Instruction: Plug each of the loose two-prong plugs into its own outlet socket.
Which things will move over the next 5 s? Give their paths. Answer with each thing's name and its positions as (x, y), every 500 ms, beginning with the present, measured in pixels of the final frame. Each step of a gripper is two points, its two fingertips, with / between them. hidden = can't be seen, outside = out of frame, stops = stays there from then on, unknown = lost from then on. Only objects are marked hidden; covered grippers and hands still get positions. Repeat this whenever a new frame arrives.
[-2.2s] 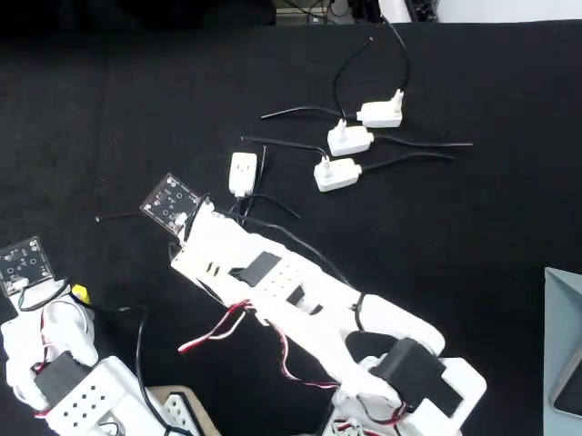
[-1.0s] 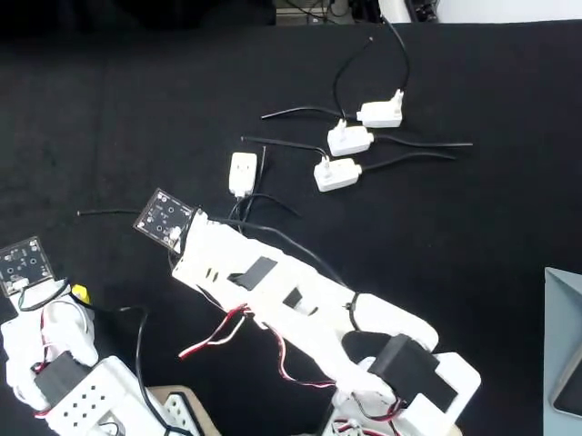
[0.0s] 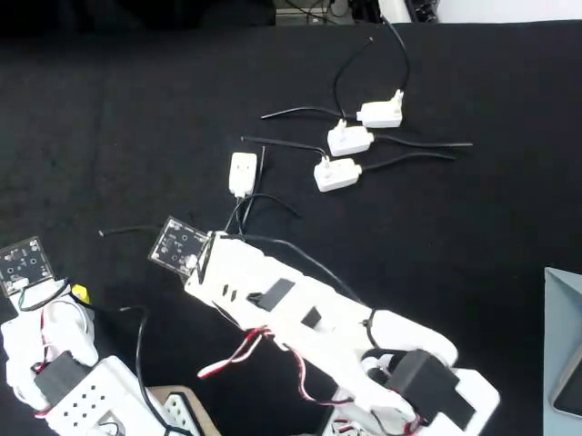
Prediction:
white two-prong plug with black cord: hidden hidden hidden hidden hidden (206, 256) hidden hidden hidden (197, 276) (197, 276)
right gripper: (202, 261)/(212, 244) (214, 268)/(222, 252) (208, 268)/(217, 251) (201, 266)/(212, 250) (200, 266)/(211, 249) (198, 265)/(210, 249) (192, 262)/(205, 246) (190, 261)/(203, 246) (191, 263)/(204, 249) (206, 277)/(216, 257) (205, 286)/(214, 264)

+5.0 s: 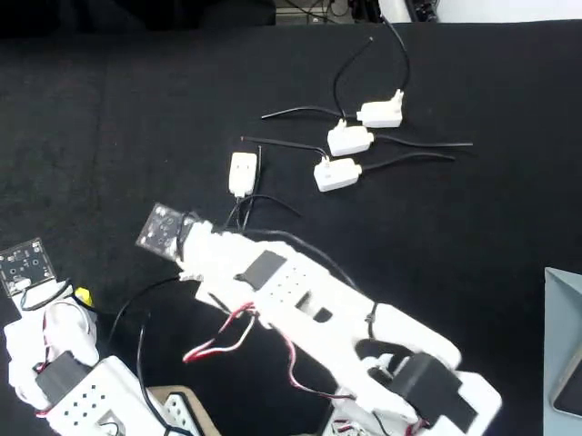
white two-prong plug with black cord: (197, 276) hidden (195, 278) (194, 278) hidden hidden (227, 279) (236, 286) (247, 296) (249, 300) (241, 288)
right gripper: (205, 286)/(214, 264) (197, 291)/(205, 269) (194, 288)/(200, 270) (196, 290)/(202, 272) (202, 293)/(208, 275) (212, 290)/(219, 273) (222, 288)/(230, 271) (233, 296)/(240, 278) (244, 305)/(251, 288) (246, 309)/(252, 292) (237, 296)/(245, 280)

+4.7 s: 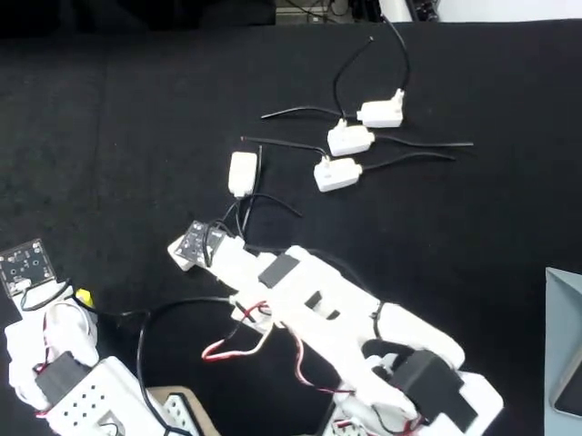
white two-prong plug with black cord: (248, 302) (237, 279) (226, 255) (226, 238) (257, 249) (288, 260) (299, 263) (300, 264) (296, 259) (290, 254) (287, 256)
left gripper: (64, 295)/(80, 290) (50, 286)/(68, 278) (36, 277)/(57, 266) (38, 268)/(63, 256) (47, 270)/(72, 259) (56, 272)/(82, 262) stops
right gripper: (246, 310)/(252, 292) (232, 288)/(241, 271) (218, 266)/(230, 250) (216, 249)/(230, 233) (248, 258)/(262, 243) (280, 266)/(294, 253) (291, 268)/(306, 255) (292, 269)/(307, 256) (288, 265)/(303, 252) (283, 261)/(298, 248) (279, 262)/(293, 249)

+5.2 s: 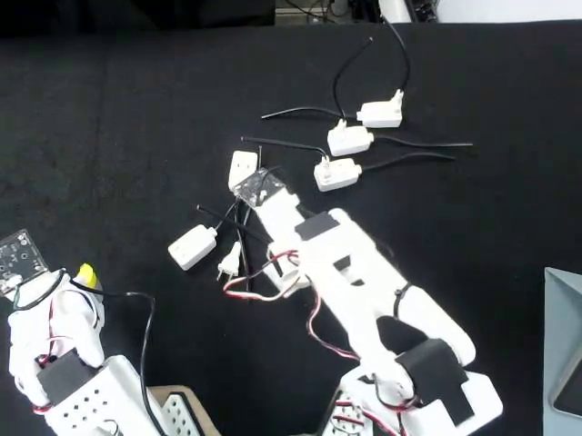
white two-prong plug with black cord: (286, 257) (291, 261) (299, 264) (295, 257) (239, 240) (217, 240) (204, 244) (192, 247) hidden hidden hidden
left gripper: (59, 272)/(85, 263) (59, 272)/(85, 263) (59, 272)/(85, 263) (59, 272)/(85, 263) (85, 236)/(129, 223) (138, 209)/(188, 204) (95, 222)/(144, 207) (25, 244)/(72, 214) (35, 256)/(81, 233) stops
right gripper: (278, 263)/(292, 250) (284, 267)/(298, 254) (291, 270)/(306, 257) (286, 263)/(301, 250) (229, 246)/(244, 232) (205, 248)/(221, 232) (193, 253)/(209, 238) (183, 257)/(198, 243) (176, 253)/(191, 241) stops

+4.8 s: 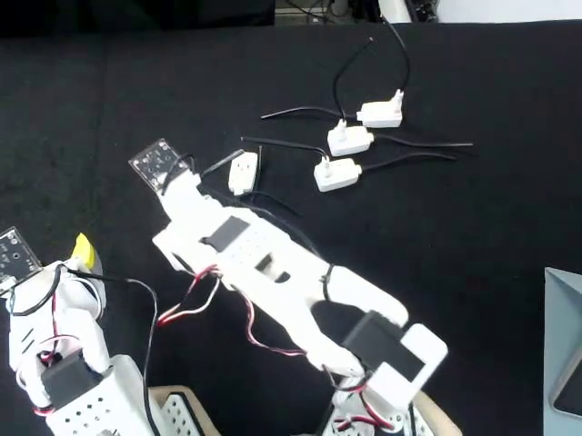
white outlet socket with black cord: hidden hidden hidden hidden hidden hidden (195, 251) (197, 251) (171, 208) (160, 180) (152, 184)
left gripper: (35, 256)/(81, 233) (35, 256)/(81, 233) (35, 256)/(81, 233) (52, 257)/(98, 240) (92, 261)/(139, 256) (133, 264)/(181, 272) (162, 255)/(204, 278) (177, 246)/(207, 272) (155, 209)/(184, 231) (143, 183)/(175, 200) (127, 181)/(184, 191)
right gripper: (174, 251)/(188, 238) (177, 256)/(192, 243) (177, 259)/(192, 246) (189, 260)/(207, 246) (219, 259)/(244, 244) (249, 257)/(281, 241) (266, 256)/(303, 240) (272, 254)/(308, 238) (272, 253)/(308, 237) (273, 253)/(309, 237) (264, 257)/(300, 240)

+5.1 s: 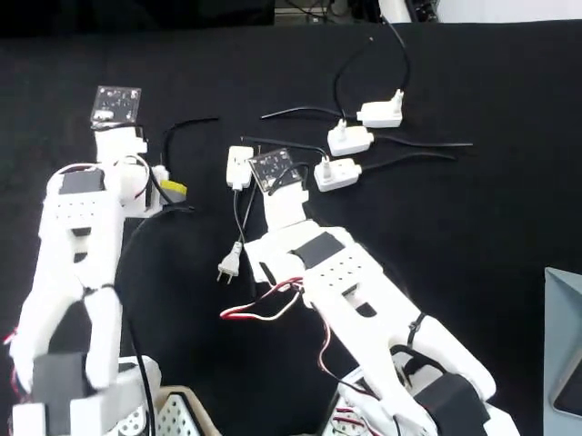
white outlet socket with black cord: (239, 167) (239, 167) (236, 168) (233, 168) (213, 167) (201, 212) (201, 228) (202, 229) (201, 227) (197, 229) (189, 228)
left gripper: (123, 182)/(186, 191) (155, 182)/(220, 188) (186, 172)/(234, 176) (217, 163)/(247, 164) (201, 161)/(232, 166) (189, 206)/(221, 215) (183, 230)/(214, 243) (182, 233)/(214, 247) (183, 226)/(218, 239) (179, 229)/(214, 242) (158, 221)/(195, 229)
right gripper: (262, 258)/(298, 241) (294, 243)/(331, 231) (297, 241)/(335, 230) stops

